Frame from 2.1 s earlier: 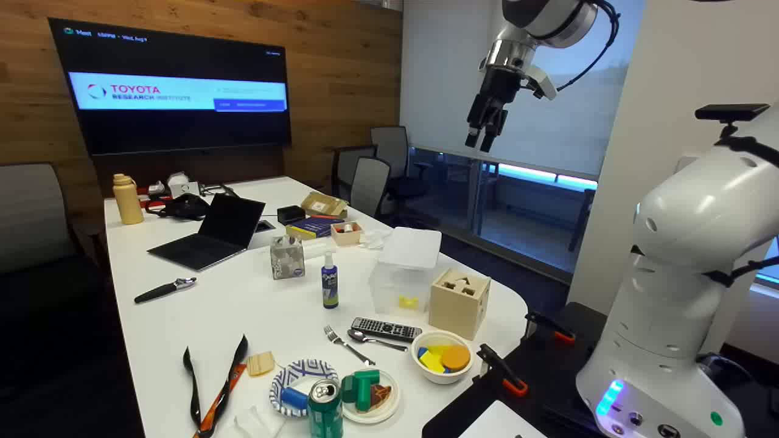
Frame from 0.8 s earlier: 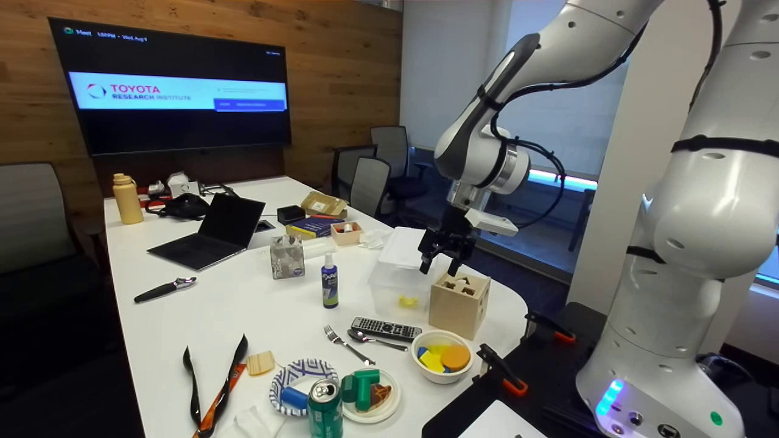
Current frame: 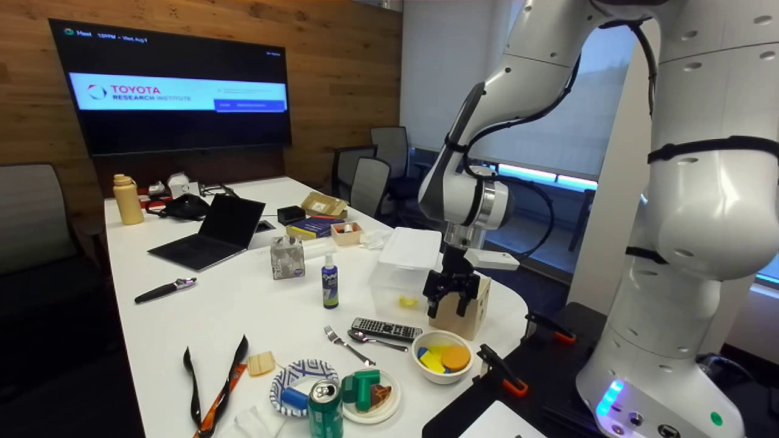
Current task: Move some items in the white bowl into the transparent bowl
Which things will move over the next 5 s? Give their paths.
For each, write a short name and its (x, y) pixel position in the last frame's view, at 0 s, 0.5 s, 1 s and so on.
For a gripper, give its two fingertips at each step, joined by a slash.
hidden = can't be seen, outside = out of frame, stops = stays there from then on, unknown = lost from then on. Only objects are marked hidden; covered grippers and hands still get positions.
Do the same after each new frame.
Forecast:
small yellow block: (432, 361) (432, 361) (432, 361) (432, 361) (432, 361) (431, 362) (431, 362) (431, 359) (430, 349) (419, 304) (409, 262)
gripper: (460, 314)/(434, 316) (454, 319)/(432, 326) (442, 326)/(421, 332) (451, 340)/(429, 347) (450, 345)/(427, 352) (449, 353)/(429, 360) (438, 357)/(431, 360) (437, 356)/(430, 359) (438, 346)/(432, 349) (427, 303)/(421, 305) (414, 247)/(408, 249)

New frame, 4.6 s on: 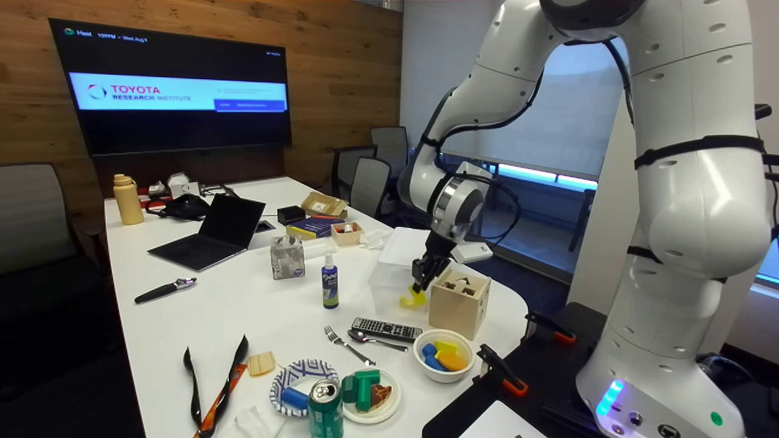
small yellow block: (417, 294) (407, 254) (390, 285) (385, 291) stops
gripper: (424, 289)/(418, 291) (413, 243)/(407, 245) (415, 245)/(403, 248) (423, 258)/(402, 263) (440, 289)/(415, 293) (451, 313)/(422, 314) (458, 332)/(424, 334) (461, 340)/(425, 344) (466, 342)/(432, 347) (465, 355)/(431, 361) (470, 352)/(438, 360)

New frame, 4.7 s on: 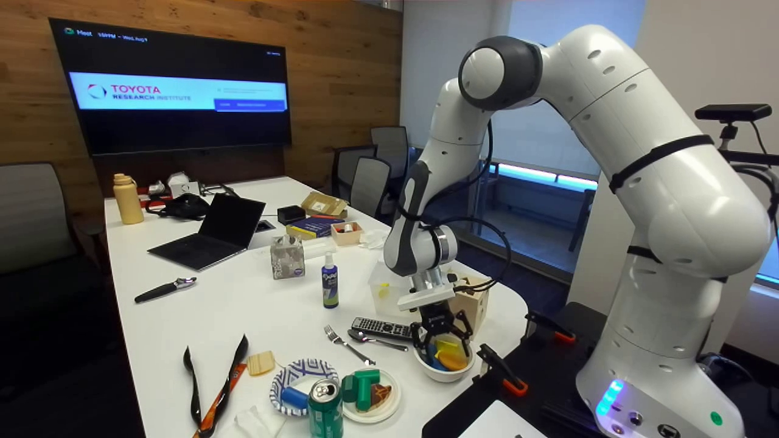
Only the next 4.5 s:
orange disc: (450, 361) (455, 356) (459, 351) (464, 345) (469, 344) (468, 340) (455, 318) (438, 309) (422, 301) (410, 296)
white bowl: (443, 356) (448, 352) (452, 347) (457, 343) stops
large yellow block: (447, 350) (452, 345) (457, 340) (462, 336) (465, 337) (461, 345) stops
blue block: (431, 350) (435, 348) (439, 345) stops
blue cylinder: (437, 364) (442, 359) (446, 355) (451, 351) (457, 354) stops
gripper: (467, 356)/(433, 363) (473, 348)/(441, 357) (478, 339)/(448, 349) (482, 334)/(452, 345) (481, 342)/(463, 348) (473, 342)/(465, 344) (458, 309)/(450, 311) (433, 262)/(426, 265) (411, 256)/(404, 257) (415, 256)/(394, 259)

